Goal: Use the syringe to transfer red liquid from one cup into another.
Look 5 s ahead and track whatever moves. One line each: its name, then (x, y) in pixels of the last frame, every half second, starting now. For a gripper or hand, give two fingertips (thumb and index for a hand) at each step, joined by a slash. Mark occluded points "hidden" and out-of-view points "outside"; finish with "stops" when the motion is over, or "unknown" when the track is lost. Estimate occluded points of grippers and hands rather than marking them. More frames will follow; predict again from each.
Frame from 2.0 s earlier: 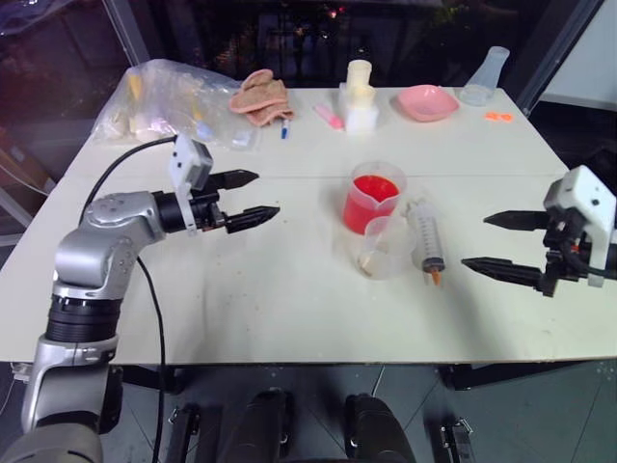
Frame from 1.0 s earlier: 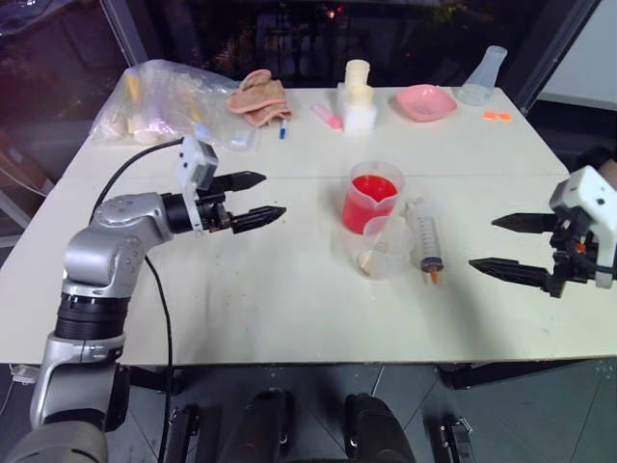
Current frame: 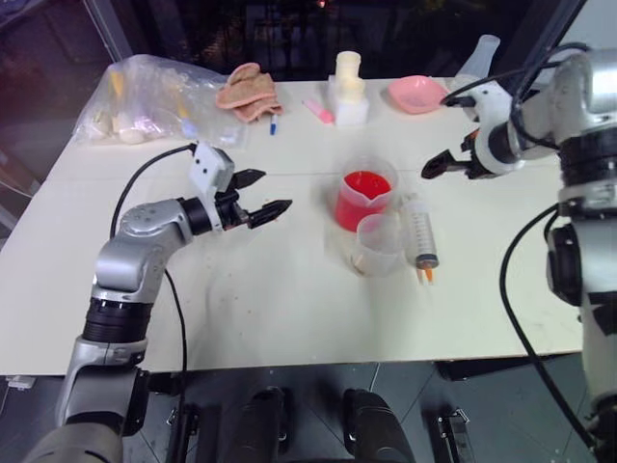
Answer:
clear syringe with orange tip: (420, 234) (414, 232) (415, 233) (423, 234) (461, 39) (379, 92) (356, 136) (353, 143) stops
left gripper: (266, 173)/(293, 201) (256, 176)/(285, 204) (255, 175)/(283, 203) (255, 172)/(285, 200) (266, 158)/(294, 185) (276, 95)/(306, 124) (300, 100)/(327, 128) (334, 111)/(359, 140) (357, 105)/(374, 125) (358, 106)/(377, 125) (360, 109)/(380, 126)
right gripper: (421, 176)/(429, 167) (403, 208)/(415, 196) (396, 223)/(416, 207) (404, 226)/(418, 212) (441, 31)/(471, 33) (357, 81)/(397, 84) (336, 127)/(371, 126) (336, 145)/(367, 134) (336, 145)/(367, 136) (335, 147)/(366, 139) (335, 150)/(365, 142)
bystander's hand: outside outside (598, 192)/(590, 202) (598, 192)/(589, 202) outside (579, 194)/(586, 206) (573, 190)/(579, 203) stops

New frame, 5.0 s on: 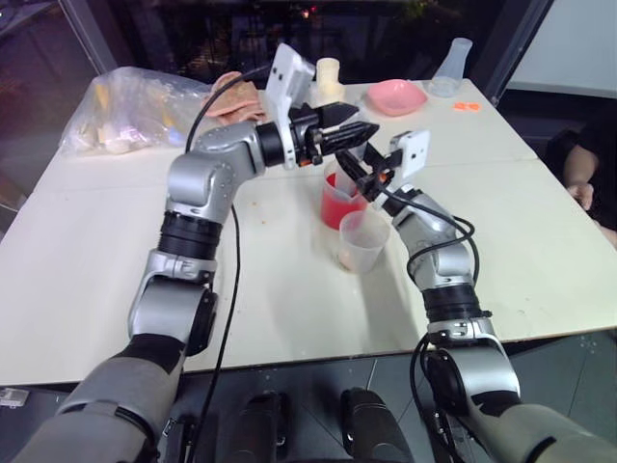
clear syringe with orange tip: (353, 148) (354, 148) (354, 150) (354, 148) (355, 145) (355, 139) (356, 137) (355, 135) (346, 141) (353, 128) (365, 92)
left gripper: (360, 109)/(380, 126) (359, 111)/(380, 129) (362, 113)/(378, 122) (363, 109)/(373, 113) (366, 105)/(375, 107) (367, 91)/(376, 93) (369, 87)/(378, 89) (373, 81)/(383, 84) (353, 86)/(389, 97) (315, 78)/(342, 91) (282, 91)/(310, 98)
right gripper: (335, 150)/(365, 142) (335, 151)/(366, 143) (335, 150)/(368, 145) (336, 146)/(369, 141) (338, 143)/(370, 137) (337, 137)/(370, 130) (337, 139)/(370, 134) (334, 139)/(369, 136) (326, 147)/(359, 142) (332, 136)/(366, 130) (339, 97)/(382, 93)
bystander's hand: (574, 190)/(586, 207) (571, 185)/(579, 196) (568, 183)/(574, 192) (569, 184)/(577, 192) (571, 186)/(580, 191) (572, 186)/(581, 192) (593, 197)/(591, 208) stops

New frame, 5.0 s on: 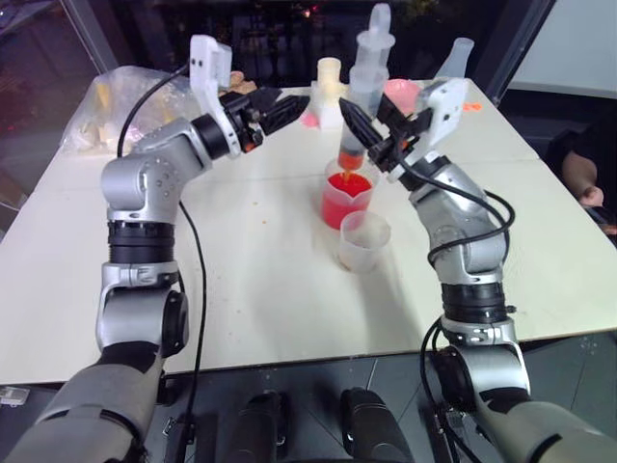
clear syringe with orange tip: (365, 92) (377, 136) (382, 160) (383, 166) (383, 171) (384, 174) (382, 177) (380, 180) (384, 176) (389, 172) (389, 161)
left gripper: (282, 91)/(310, 98) (315, 83)/(339, 90) (347, 83)/(373, 92) (370, 91)/(392, 102) (385, 102)/(395, 109) (387, 110)/(395, 117) (385, 118)/(393, 123) (382, 125)/(390, 129) (386, 121)/(394, 125) (389, 120)/(399, 128) (302, 97)/(311, 104)
right gripper: (339, 97)/(382, 93) (349, 141)/(394, 137) (355, 163)/(399, 160) (356, 169)/(398, 165) (357, 174)/(399, 170) (358, 175)/(400, 171) (358, 173)/(401, 169) (357, 172)/(400, 167) (361, 170)/(403, 165) (364, 163)/(408, 159) (364, 151)/(411, 149)
bystander's hand: (593, 193)/(588, 205) (600, 199)/(595, 210) (601, 200)/(596, 211) stops

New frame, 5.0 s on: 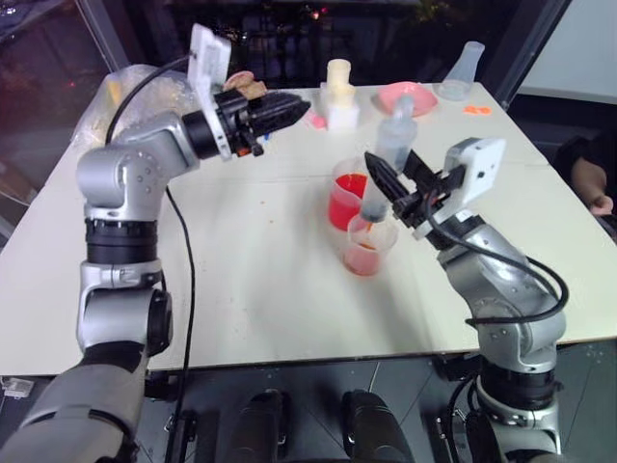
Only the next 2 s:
clear syringe with orange tip: (389, 161) (447, 80) (451, 139) (442, 189) (434, 239)
left gripper: (302, 97)/(311, 104) (311, 150)/(320, 163) (322, 163)/(330, 178) (325, 168)/(331, 183) (328, 173)/(332, 188)
right gripper: (364, 151)/(411, 149) (423, 68)/(449, 62) (431, 123)/(452, 118) (425, 170)/(442, 162) (419, 218)/(431, 206)

